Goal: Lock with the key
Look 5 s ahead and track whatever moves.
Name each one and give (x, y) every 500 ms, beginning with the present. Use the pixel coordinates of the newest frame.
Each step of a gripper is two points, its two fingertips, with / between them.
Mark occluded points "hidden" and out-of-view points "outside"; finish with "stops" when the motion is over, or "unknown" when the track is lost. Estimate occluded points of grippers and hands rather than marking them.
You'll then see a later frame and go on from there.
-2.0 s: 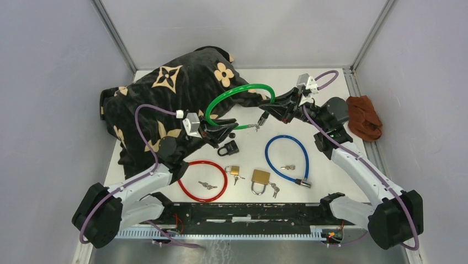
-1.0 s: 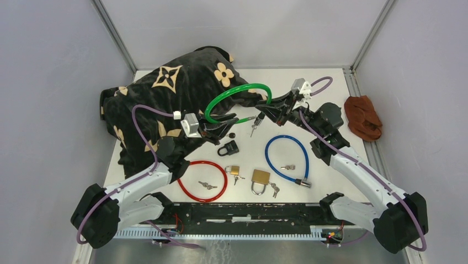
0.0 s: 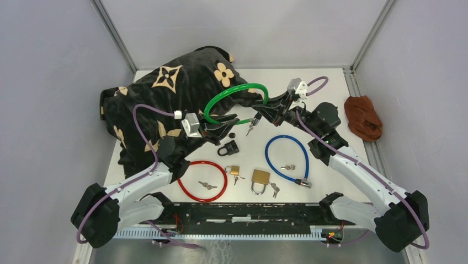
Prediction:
green cable lock: (236, 104) (238, 99) (243, 98) (251, 94) (255, 92) (252, 93) (244, 97) (244, 100) (248, 111) (245, 127) (244, 136)
silver keys of the green cable lock: (251, 128) (254, 123) (256, 118) (259, 113) (259, 115) (249, 123) (250, 127) (256, 129) (271, 133) (278, 140) (277, 146)
robot's left gripper: (237, 115)/(238, 117) (238, 111)/(239, 113) (242, 110)/(243, 112) (245, 98)/(247, 100) (252, 99)/(254, 101) (248, 103)/(250, 105) (249, 108)/(253, 113) (244, 106)/(260, 127) (237, 129)/(249, 149) (226, 145)/(234, 165) (221, 144)/(230, 164)
robot's right gripper: (254, 104)/(255, 102) (253, 96)/(254, 95) (255, 88)/(257, 87) (261, 82)/(262, 81) (257, 84)/(258, 83) (254, 91)/(255, 91) (250, 96)/(251, 95) (257, 95)/(258, 93) (264, 101)/(266, 99) (260, 121)/(261, 120) (261, 123)/(262, 122)

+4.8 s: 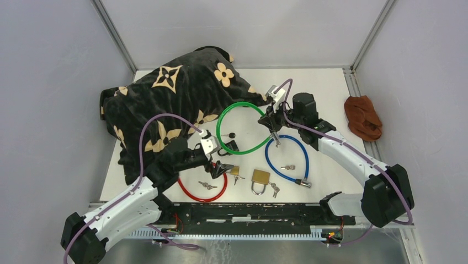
green cable lock: (245, 128) (243, 151) (239, 167) (232, 171) (228, 172) (225, 174) (224, 175) (223, 175) (221, 173) stops
silver keys of the green cable lock: (278, 144) (277, 150) (273, 155) (267, 156) (266, 156) (265, 161) (264, 163) (263, 163) (260, 162) stops
robot's left gripper: (225, 145)/(233, 165) (215, 138)/(225, 156) (225, 141)/(233, 154) (229, 155)/(231, 159) (227, 154)/(227, 156) (223, 155)/(223, 158) (220, 157)/(220, 159) (218, 158)/(219, 160) (217, 157)/(218, 159) (218, 152)/(219, 173) (243, 153)/(243, 171)
robot's right gripper: (259, 120)/(261, 118) (262, 131)/(263, 129) (246, 151)/(246, 149) (238, 154)/(238, 152) (240, 155)/(240, 141) (255, 160)/(256, 144) (255, 168)/(258, 153) (246, 176)/(250, 164) (243, 167)/(243, 167) (243, 163)/(243, 163) (243, 162)/(243, 162)

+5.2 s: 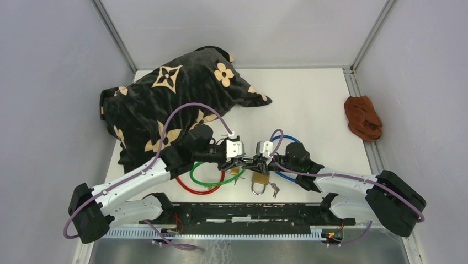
robot's left gripper: (245, 155)/(246, 164) (243, 161)/(243, 164) (240, 157)/(241, 160) (239, 156)/(240, 159) (239, 156)/(240, 159) (240, 157)/(241, 160) (240, 161)/(241, 164) stops
robot's right gripper: (243, 163)/(243, 163) (243, 165)/(243, 164) (244, 168)/(246, 157) (255, 166)/(258, 151) (253, 155)/(253, 151) (253, 153)/(253, 153) (253, 156)/(253, 156) (253, 155)/(252, 153) (255, 166)/(254, 150) (254, 164)/(253, 156) (253, 160)/(253, 160)

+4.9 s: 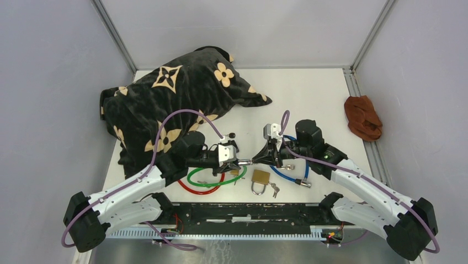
robot's right gripper: (252, 160)/(252, 160) (253, 161)/(253, 161) (248, 156)/(248, 156) (251, 162)/(250, 150) (254, 164)/(254, 154) (250, 159)/(250, 159) (247, 157)/(247, 157) (248, 156)/(248, 156) (248, 156)/(248, 156) (252, 170)/(250, 153) (258, 167)/(267, 152)

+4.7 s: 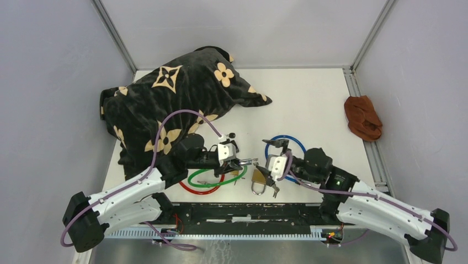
green cable lock: (219, 173) (218, 172) (216, 171) (215, 170) (216, 169) (219, 165) (223, 163) (224, 166) (223, 166) (221, 165) (219, 164)
silver keys of the green cable lock: (254, 160) (253, 155) (251, 150) (249, 147) (248, 146) (250, 144) (250, 144) (251, 150) stops
robot's left gripper: (242, 164)/(243, 167) (238, 156)/(239, 158) (237, 154)/(238, 157) (236, 153)/(237, 155) (236, 152)/(237, 154) (236, 149)/(237, 152) (237, 149)/(238, 152) (238, 154)/(239, 157) (238, 155)/(239, 158) (238, 156)/(238, 159) (235, 154)/(235, 157)
robot's right gripper: (256, 165)/(262, 141) (252, 172)/(259, 159) (237, 163)/(243, 152) (237, 156)/(237, 156) (237, 155)/(237, 155) (239, 152)/(239, 152) (250, 172)/(254, 155) (251, 150)/(250, 137) (249, 150)/(248, 145) (250, 149)/(250, 149) (279, 132)/(279, 132)

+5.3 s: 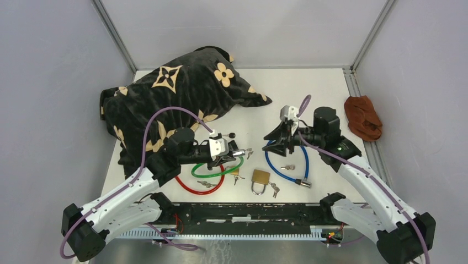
robot's right gripper: (263, 147)/(265, 138) (248, 152)/(248, 143) (247, 151)/(247, 151) (264, 143)/(264, 143) (262, 147)/(263, 140) (248, 154)/(248, 145) (248, 151)/(248, 151) (253, 149)/(253, 149) (273, 147)/(273, 147) (252, 160)/(253, 142) (247, 155)/(248, 148)

